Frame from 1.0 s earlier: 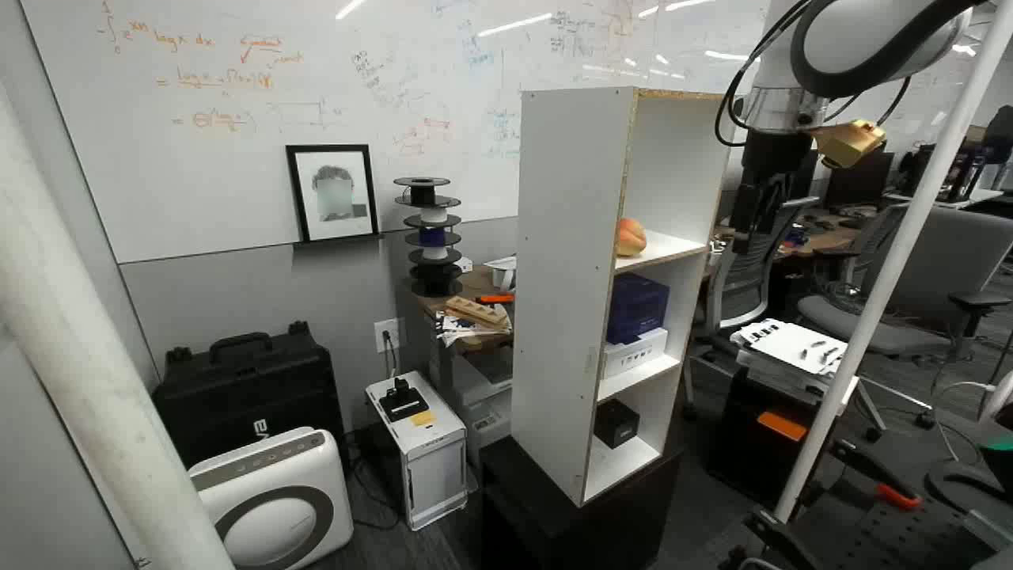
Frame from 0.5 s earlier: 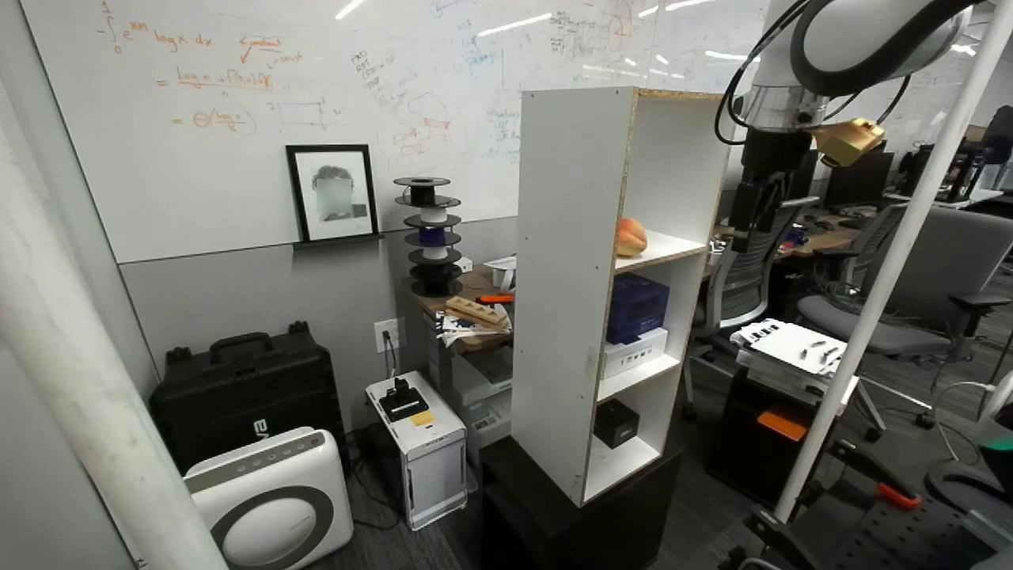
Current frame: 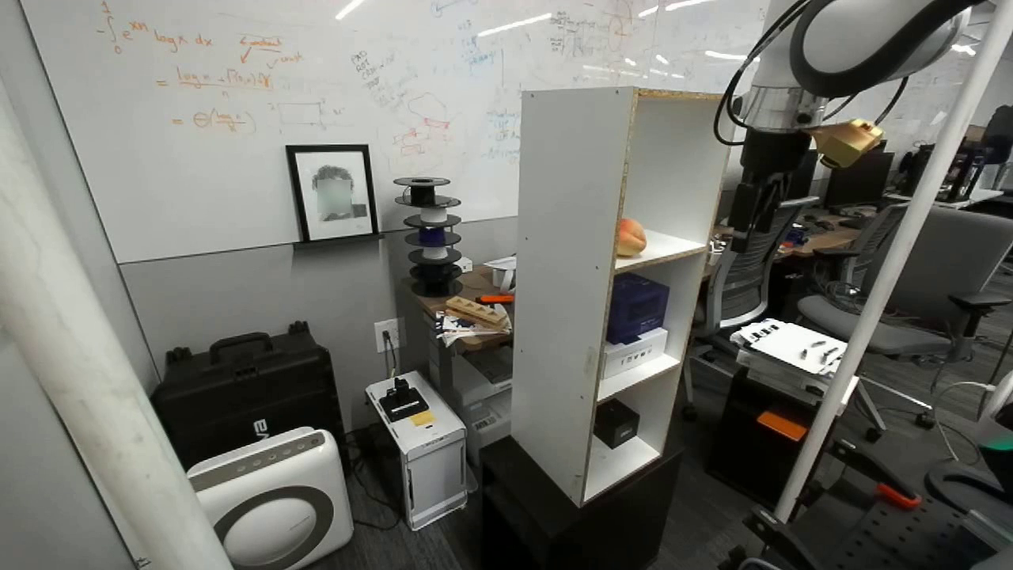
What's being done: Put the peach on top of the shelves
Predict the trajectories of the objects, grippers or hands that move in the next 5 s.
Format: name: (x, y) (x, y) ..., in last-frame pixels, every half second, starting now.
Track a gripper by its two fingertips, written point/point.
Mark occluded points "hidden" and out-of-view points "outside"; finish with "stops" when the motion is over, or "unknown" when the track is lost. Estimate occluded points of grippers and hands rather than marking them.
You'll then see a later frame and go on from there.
peach with green leaf: (627, 238) (627, 238) (627, 238) (627, 238) (625, 238) (658, 244) (718, 255) (738, 226) (744, 170) (736, 76) hidden
gripper: (760, 232)/(738, 252) (706, 224)/(689, 240) (660, 221)/(652, 235) (637, 225)/(631, 241) (622, 238)/(617, 252) (654, 237)/(643, 252) (730, 260)/(706, 272) (746, 234)/(715, 235) (756, 183)/(721, 176) (752, 100)/(717, 82) (738, 0)/outside

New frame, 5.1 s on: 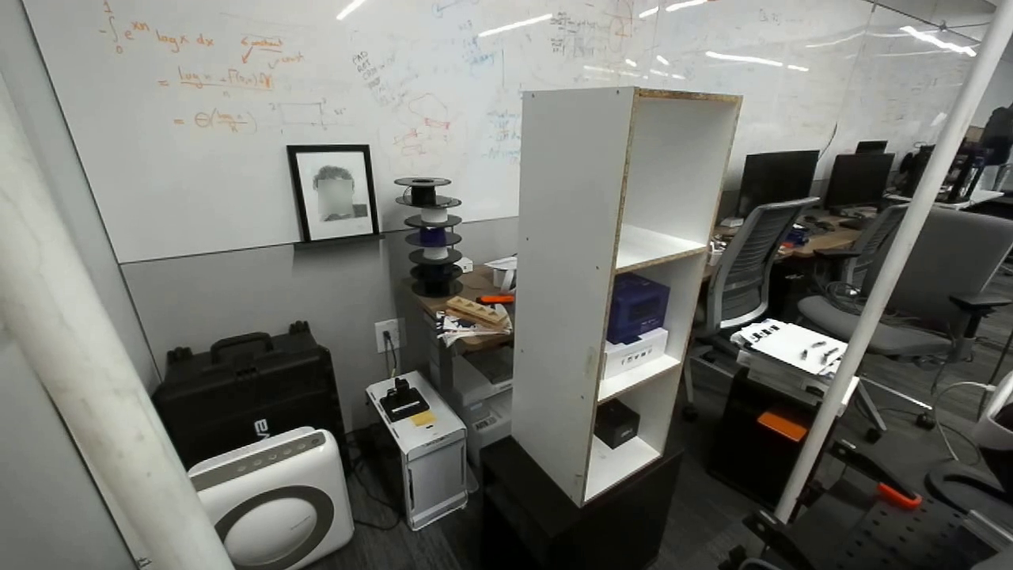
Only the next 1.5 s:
peach with green leaf: hidden (671, 35) (643, 59) (627, 67)
gripper: outside (680, 56)/(646, 36) (682, 61)/(639, 41) (727, 32)/(676, 16)

